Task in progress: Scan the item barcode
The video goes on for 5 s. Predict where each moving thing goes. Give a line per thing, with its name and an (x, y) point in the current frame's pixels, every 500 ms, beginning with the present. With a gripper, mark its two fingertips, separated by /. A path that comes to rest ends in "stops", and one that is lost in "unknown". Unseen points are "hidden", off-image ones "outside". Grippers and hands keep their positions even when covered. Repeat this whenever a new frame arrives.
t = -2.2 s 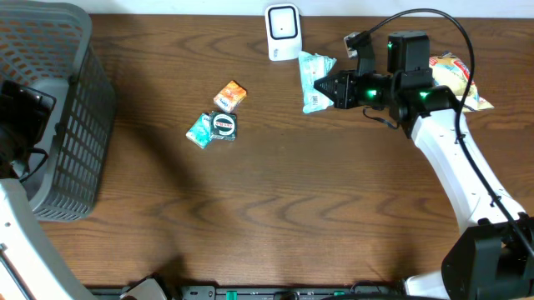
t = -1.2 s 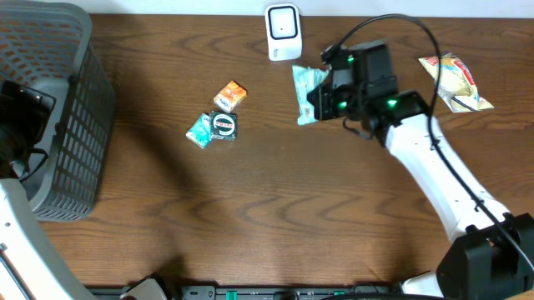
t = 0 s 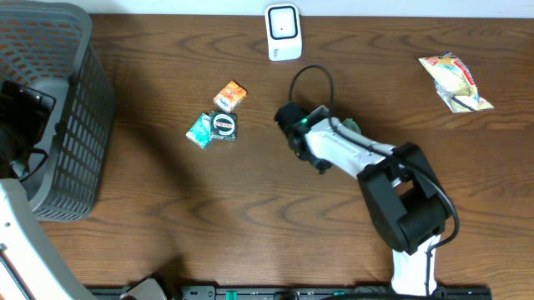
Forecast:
light teal wipes packet: (345, 140) (344, 144) (343, 145) (343, 147) (342, 148) (341, 149) (340, 150) (331, 121) (307, 59) (289, 22) (285, 15)
robot's right gripper: (337, 153)/(354, 142) (294, 161)/(320, 142) (328, 131)/(350, 126) (336, 140)/(356, 139) (337, 147)/(351, 146) (337, 147)/(349, 146) (342, 150)/(342, 150) (331, 113)/(331, 113) (303, 73)/(304, 73) (296, 7)/(296, 7) (291, 7)/(291, 7)

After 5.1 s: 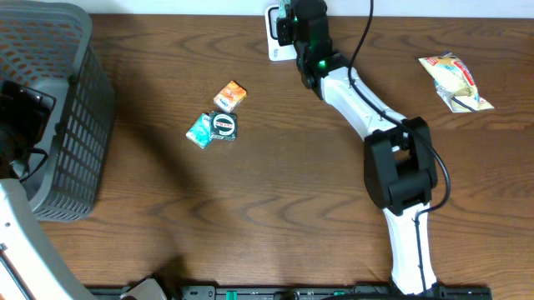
light teal wipes packet: (285, 14) (279, 20) (291, 21) (384, 64) (371, 62) (327, 45) (284, 28) (314, 39) (397, 79) (445, 93) (450, 97)
yellow snack bag: (456, 83) (456, 83) (456, 83) (456, 83) (456, 83) (456, 83) (456, 83) (456, 83) (456, 83) (463, 83) (474, 79)
robot's right gripper: (290, 7)/(291, 7) (287, 22)/(288, 22) (299, 27)/(299, 26) (403, 68)/(403, 67) (394, 58)/(395, 58) outside (293, 29)/(293, 29) (323, 38)/(324, 38) (403, 81)/(404, 81) (452, 91)/(452, 91) (452, 92)/(453, 93)

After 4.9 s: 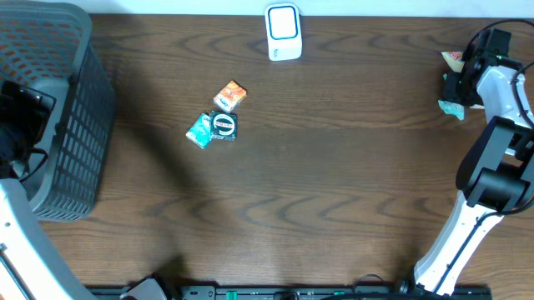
light teal wipes packet: (452, 97) (439, 94) stops
robot's right gripper: (457, 95)/(458, 95) (441, 92)/(454, 95) (449, 77)/(462, 80) (347, 66)/(360, 68) (258, 91)/(287, 84) (238, 100)/(275, 91) (233, 102)/(269, 94) (223, 111)/(251, 110) (205, 130)/(235, 126) (234, 145)/(265, 142) (240, 144)/(271, 141)

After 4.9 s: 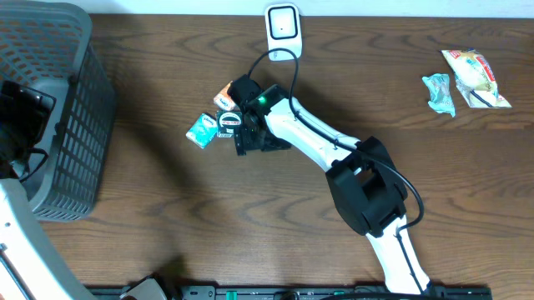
robot's right gripper: (244, 150)/(274, 146) (224, 116)/(255, 113) (228, 81)/(259, 82) (216, 96)/(246, 93) (225, 114)/(255, 111) (223, 114)/(254, 110) (216, 117)/(246, 111) (207, 126)/(237, 116) (225, 137)/(252, 129) (238, 149)/(263, 140) (223, 136)/(250, 116)

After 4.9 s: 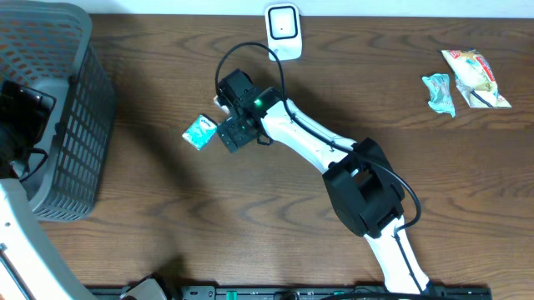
dark green box with white ring logo: (235, 127) hidden hidden (235, 128) (235, 128) (237, 129) (253, 143) (275, 155) (283, 159) (284, 136) (287, 97)
robot's right gripper: (226, 139)/(254, 121) (218, 127)/(244, 104) (224, 133)/(245, 114) (230, 140)/(249, 121) (227, 133)/(243, 118) (232, 139)/(248, 124) (241, 146)/(255, 134) (278, 168)/(293, 154) (279, 168)/(292, 157) (271, 162)/(285, 152) (274, 102)/(292, 97)

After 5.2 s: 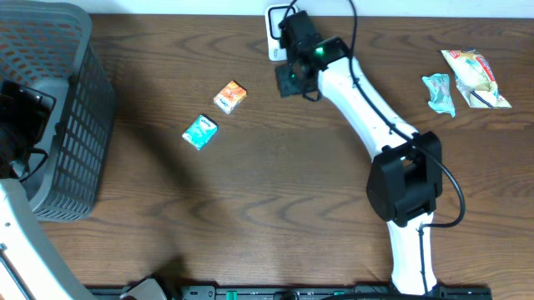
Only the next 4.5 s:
dark green box with white ring logo: (289, 82) (282, 50) (277, 17) (277, 19) (284, 22) (329, 23) (406, 44) (460, 97) stops
robot's right gripper: (282, 83)/(301, 80) (275, 45)/(293, 43) outside (272, 5)/(289, 4) (274, 11)/(291, 10) (319, 18)/(336, 19) (416, 54)/(436, 56) (439, 71)/(478, 81) (359, 67)/(390, 76) (258, 71)/(280, 73)

